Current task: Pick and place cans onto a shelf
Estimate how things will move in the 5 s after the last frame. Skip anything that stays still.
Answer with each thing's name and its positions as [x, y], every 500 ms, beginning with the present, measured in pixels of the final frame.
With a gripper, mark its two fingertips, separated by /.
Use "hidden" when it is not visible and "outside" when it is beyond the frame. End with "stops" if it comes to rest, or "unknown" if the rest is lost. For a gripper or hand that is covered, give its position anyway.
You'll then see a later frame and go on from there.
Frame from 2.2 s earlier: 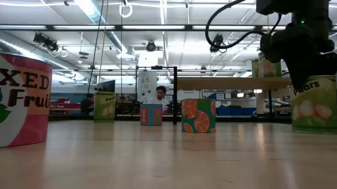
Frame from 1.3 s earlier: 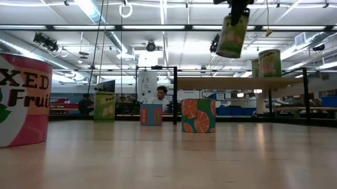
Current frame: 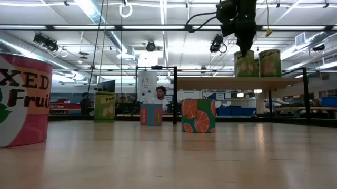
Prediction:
robot's left gripper: outside outside outside outside outside outside outside [105, 42]/[112, 35] [102, 82]/[118, 78] [102, 87]/[118, 85] [103, 85]/[115, 83]
robot's right gripper: [243, 56]/[243, 60] [227, 37]/[242, 44] [234, 48]/[247, 49] [241, 63]/[252, 62] [235, 65]/[246, 65] [235, 65]/[245, 64] [224, 57]/[235, 58] [189, 6]/[197, 14] outside/[195, 6] outside/[197, 10] outside/[197, 11]

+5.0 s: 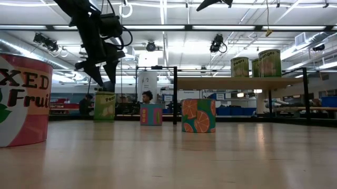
green pears can: [105, 107] [106, 106] [111, 106] [112, 107] [111, 107] [112, 101] [121, 62] [130, 66] [136, 100] stops
robot's left gripper: [103, 85]/[115, 83] [98, 91]/[114, 90] [103, 95]/[120, 92] [107, 89]/[123, 86] [106, 96]/[122, 95] [109, 94]/[119, 92] [119, 46]/[120, 30] [129, 73]/[130, 61] [141, 79]/[144, 69] [144, 44]/[147, 25] [92, 38]/[92, 27]
robot's right gripper: outside/[197, 11] outside/[197, 11] outside/[195, 9] outside/[194, 9] outside/[194, 9] outside/[193, 2] outside outside outside/[213, 2] outside/[175, 29] [129, 37]/[133, 59]

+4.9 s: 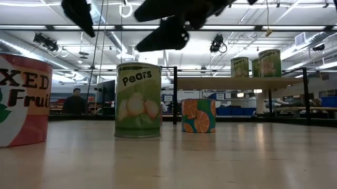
green pears can: [138, 100] [138, 100] [138, 99] [140, 75] [166, 5] [222, 13] [244, 45] [246, 57] [248, 61] stops
robot's left gripper: [96, 37]/[94, 26] [81, 56]/[81, 50] [79, 60]/[79, 55] [86, 39]/[87, 27] [101, 24]/[101, 8] outside outside stops
robot's right gripper: [138, 24]/[139, 51] [131, 59]/[136, 74] [131, 76]/[137, 86] [126, 56]/[131, 70] outside outside/[220, 10] [240, 37]/[238, 43] [241, 50]/[239, 55] [243, 53]/[241, 57] stops

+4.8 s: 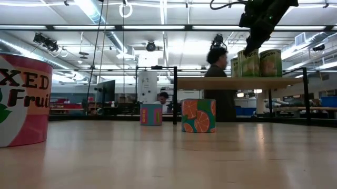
robot's right gripper: [244, 55]/[242, 58] [242, 50]/[241, 53] [239, 33]/[243, 40] [245, 39]/[245, 40] [248, 54]/[248, 54] [247, 52]/[247, 53] [268, 48]/[268, 48] [266, 55]/[266, 55] [268, 54]/[269, 54] [262, 38]/[262, 38] [230, 13]/[230, 13]

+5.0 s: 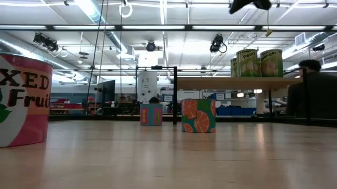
short can with orange-slice pattern: [199, 115] [199, 115] [199, 115] [199, 112] [200, 113] [201, 115] [184, 50] [192, 47] [206, 63] [207, 69] [203, 71]
robot's right gripper: [230, 13]/[230, 13] [200, 38]/[206, 47] [202, 84]/[197, 95] [201, 102]/[191, 106] [205, 104]/[196, 108] [202, 108]/[194, 112] [175, 36]/[185, 50] [191, 45]/[208, 49] [198, 59]/[215, 60] [199, 65]/[218, 65] [192, 58]/[211, 60]

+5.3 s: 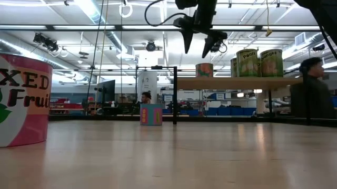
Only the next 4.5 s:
short can with orange-slice pattern: [204, 71] [205, 71] [210, 73] [211, 73] [207, 72] [206, 72] [207, 72] [211, 72] stops
robot's right gripper: [187, 54]/[203, 58] [188, 65]/[197, 67] [192, 70]/[199, 71] [205, 65]/[211, 65] [196, 66]/[202, 67] [194, 66]/[200, 67] [200, 67]/[204, 68] [203, 69]/[203, 69] [207, 70]/[207, 70] [199, 66]/[206, 68]

